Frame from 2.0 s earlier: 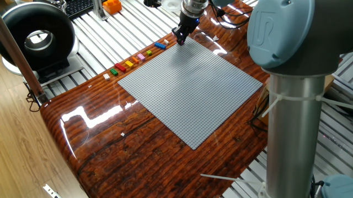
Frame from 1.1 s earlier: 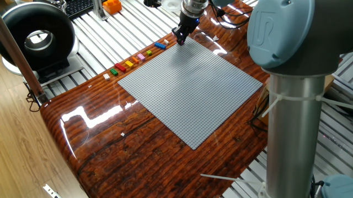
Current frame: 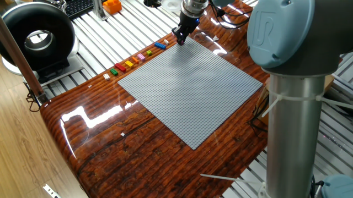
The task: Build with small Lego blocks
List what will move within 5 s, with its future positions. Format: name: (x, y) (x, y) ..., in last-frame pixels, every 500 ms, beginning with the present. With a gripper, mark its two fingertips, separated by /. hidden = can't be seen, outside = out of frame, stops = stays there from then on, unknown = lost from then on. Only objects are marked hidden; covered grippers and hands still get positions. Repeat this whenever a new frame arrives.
gripper: (179, 47)/(182, 45) (179, 47)/(181, 46) (178, 48)/(182, 46) (177, 49)/(183, 45) (180, 49)/(186, 45) (182, 49)/(189, 45) (184, 46)/(190, 43) (184, 44)/(187, 42) (183, 42)/(186, 41) (182, 42)/(184, 41) (181, 43)/(182, 42)

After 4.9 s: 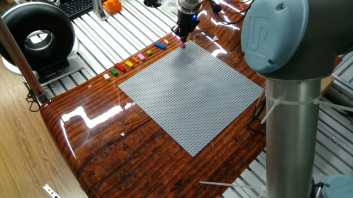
gripper: (181, 43)/(182, 43) (183, 44)/(183, 43) (183, 44)/(183, 44) (183, 44)/(183, 44) (182, 45)/(182, 44) (180, 44)/(180, 44) (181, 44)/(182, 44) (184, 43)/(185, 43) (183, 42)/(187, 40) (176, 41)/(183, 38) (167, 38)/(176, 33)

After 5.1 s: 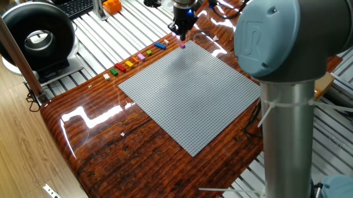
gripper: (168, 38)/(177, 34) (162, 36)/(174, 31) (161, 39)/(173, 33) (161, 42)/(173, 35) (162, 42)/(173, 36) (163, 43)/(173, 37) (162, 44)/(172, 38) stops

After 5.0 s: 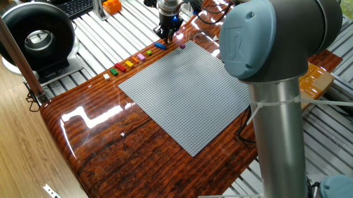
small white Lego brick: (168, 42) (168, 42) (168, 42) (168, 41) (168, 41) (171, 40) (176, 40) (178, 40) (179, 46) stops
gripper: (165, 43)/(170, 40) (163, 43)/(168, 41) (164, 43)/(168, 41) (165, 42)/(167, 41) (166, 41)/(166, 41) (168, 37)/(169, 37) (175, 37)/(175, 37) (177, 42)/(177, 42) (177, 46)/(177, 46) stops

